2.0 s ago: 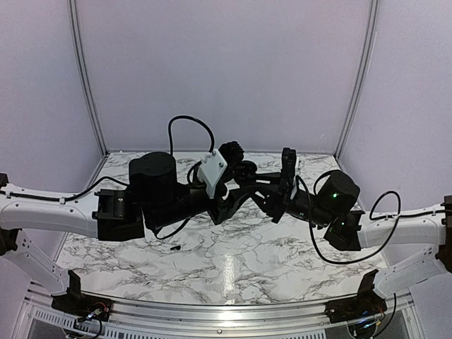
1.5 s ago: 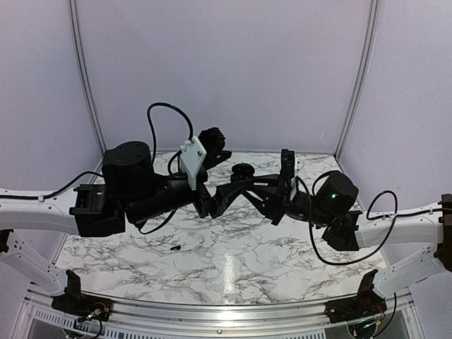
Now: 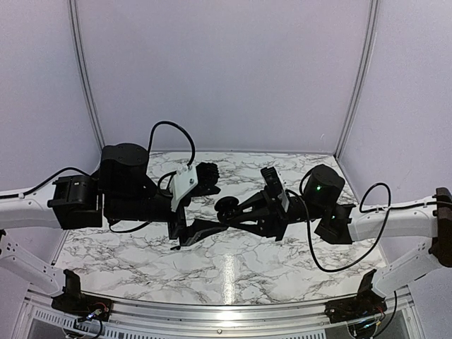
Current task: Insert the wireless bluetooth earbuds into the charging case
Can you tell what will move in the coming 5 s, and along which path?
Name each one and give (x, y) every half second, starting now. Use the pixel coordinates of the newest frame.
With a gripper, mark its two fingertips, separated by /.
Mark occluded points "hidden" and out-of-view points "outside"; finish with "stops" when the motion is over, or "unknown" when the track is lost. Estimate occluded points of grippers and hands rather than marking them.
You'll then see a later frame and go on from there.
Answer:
black charging case: (227, 209) (226, 209) (225, 209) (222, 211) (222, 213) (219, 213) (216, 220) (215, 225) stops
black earbud: (226, 210) (225, 210) (224, 210) hidden hidden hidden (214, 222) (213, 226) stops
robot's left gripper: (218, 191)/(227, 226) (221, 189)/(229, 220) (223, 189)/(231, 218) (225, 189)/(233, 217) (225, 186)/(233, 214) (218, 185)/(224, 219) (215, 202)/(215, 235) (218, 207)/(217, 242) (221, 213)/(220, 244) (221, 214)/(220, 241) (218, 212)/(218, 238)
robot's right gripper: (230, 222)/(228, 215) (230, 224)/(227, 217) (228, 224)/(226, 216) (225, 225)/(223, 218) (224, 227)/(222, 220) (222, 227)/(220, 220) (219, 233)/(217, 227) stops

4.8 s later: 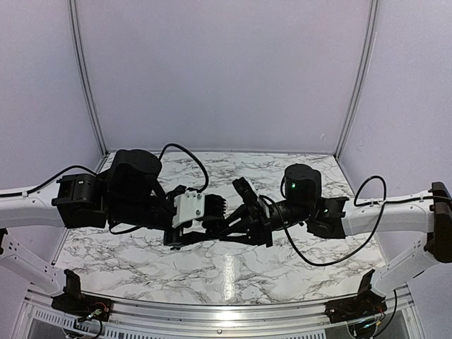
black charging case: (215, 225) (216, 225) (216, 226) (216, 226) (217, 223) (218, 220) (216, 226) (214, 231) stops
black earbud: (213, 227) hidden hidden hidden hidden hidden hidden (210, 234) stops
robot's left gripper: (220, 212)/(219, 238) (218, 211)/(217, 241) (221, 215)/(220, 244) (221, 215)/(220, 241) (220, 214)/(219, 243) (215, 202)/(215, 238) (213, 203)/(213, 239) (215, 209)/(215, 245) stops
robot's right gripper: (219, 236)/(217, 230) (219, 235)/(217, 229) (218, 237)/(217, 231) (219, 235)/(218, 229) (221, 227)/(220, 222) (220, 230)/(219, 225) (219, 242)/(217, 236) (219, 243)/(216, 236) stops

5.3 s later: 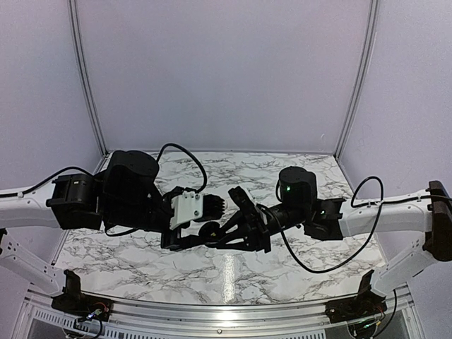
black charging case: (210, 234) (212, 235) (212, 230) (221, 217) (237, 209) (242, 213) (242, 212) (242, 212) (243, 212) (243, 212) (244, 208)
black earbud: (208, 237) hidden (199, 243) (192, 291) (190, 293) hidden hidden hidden hidden hidden hidden
robot's left gripper: (217, 211)/(217, 240) (216, 203)/(218, 232) (216, 207)/(217, 234) (189, 182)/(200, 205) (182, 259)/(192, 271) (187, 288)/(197, 298) (185, 287)/(195, 296) (186, 286)/(194, 294) (188, 288)/(193, 293) (191, 283)/(195, 288) (197, 212)/(202, 216)
robot's right gripper: (216, 246)/(214, 240) (216, 250)/(214, 243) (218, 240)/(215, 234) (226, 221)/(225, 217) (239, 217)/(240, 214) (244, 222)/(244, 218) (244, 222)/(245, 218) (245, 221)/(246, 218) (245, 222)/(246, 218) (245, 222)/(246, 218) (249, 213)/(250, 209)

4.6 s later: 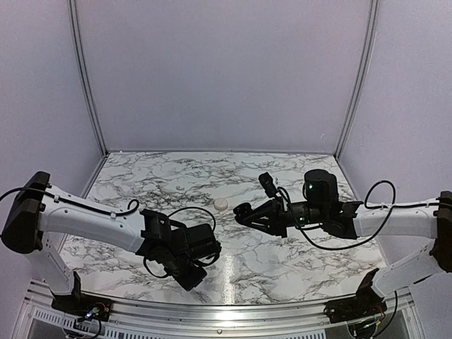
black charging case: (243, 212) (244, 207) (247, 196) (256, 188) (275, 189) (287, 188) (287, 188) (286, 189) (286, 190) (284, 190) (276, 190)
black earbud: hidden (198, 191) (205, 241) (212, 299) (212, 299) (212, 299) hidden hidden hidden hidden hidden
robot's left gripper: (192, 278)/(196, 282) (192, 192)/(197, 196) (213, 185)/(217, 191) (201, 214)/(212, 225) (209, 283)/(212, 298) (216, 289)/(217, 302) (213, 293)/(212, 302) (216, 293)/(215, 303) (215, 296)/(214, 302) (214, 295)/(214, 299) (218, 213)/(221, 217)
robot's right gripper: (245, 222)/(246, 218) (250, 213)/(251, 208) (240, 218)/(239, 211) (259, 194)/(261, 189) (274, 197)/(277, 194) (285, 196)/(288, 193) (285, 197)/(287, 194) (284, 197)/(287, 195) (283, 199)/(285, 196) (282, 200)/(284, 198) (278, 195)/(280, 191)

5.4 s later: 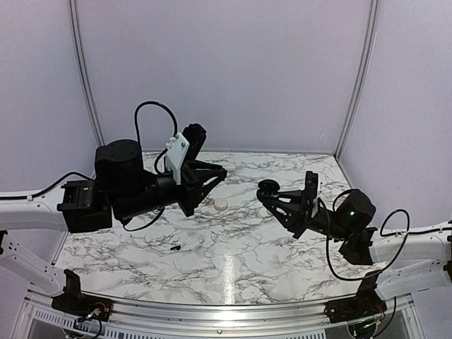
black charging case: (268, 191) (256, 188) (253, 186) (252, 187) (252, 187) (252, 185) (251, 185) stops
black earbud: (225, 172) (247, 179) (252, 182) (253, 183) (254, 184) (253, 183) (253, 183) stops
robot's left gripper: (221, 170)/(225, 174) (245, 180)/(248, 184) (247, 181)/(250, 184) (247, 181)/(251, 185) (248, 181)/(252, 185) (248, 181)/(252, 185) (248, 181)/(251, 185) (248, 179)/(252, 184) (244, 176)/(253, 183) (242, 175)/(255, 185) (232, 183)/(246, 199)
robot's right gripper: (265, 201)/(267, 195) (250, 201)/(253, 194) (248, 195)/(252, 189) (246, 198)/(250, 191) (246, 198)/(250, 191) (247, 196)/(251, 190) (246, 196)/(250, 190) (246, 195)/(250, 189) (247, 193)/(251, 188) (247, 193)/(251, 187) (249, 190)/(252, 185)

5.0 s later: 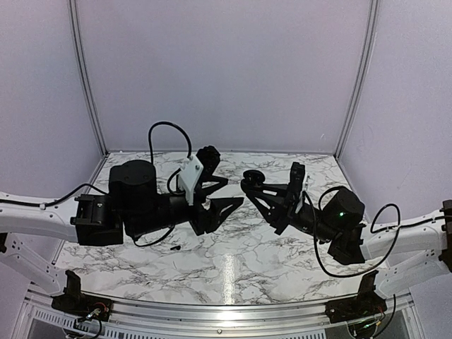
black charging case: (253, 182) (241, 203) (234, 219) (229, 228) (226, 233) (224, 238) (228, 227) (235, 210) (241, 193) (247, 184) (254, 180)
black earbud: (252, 179) (240, 203) (233, 220) (228, 230) (225, 235) hidden hidden hidden (242, 185) hidden hidden
robot's left gripper: (227, 181)/(242, 200) (210, 182)/(225, 220) (216, 195)/(224, 237) (220, 199)/(227, 241) (223, 200)/(228, 240) (228, 202)/(233, 241) (233, 204)/(238, 241) (239, 200)/(246, 236) (210, 167)/(228, 195) (215, 168)/(227, 171) (235, 172)/(246, 173)
robot's right gripper: (249, 192)/(252, 186) (241, 216)/(241, 208) (236, 235)/(233, 227) (234, 243)/(230, 236) (231, 248)/(227, 240) (229, 250)/(224, 243) (227, 254)/(222, 247) (226, 251)/(222, 244) (236, 207)/(236, 201) (255, 183)/(259, 180) (254, 187)/(259, 183)

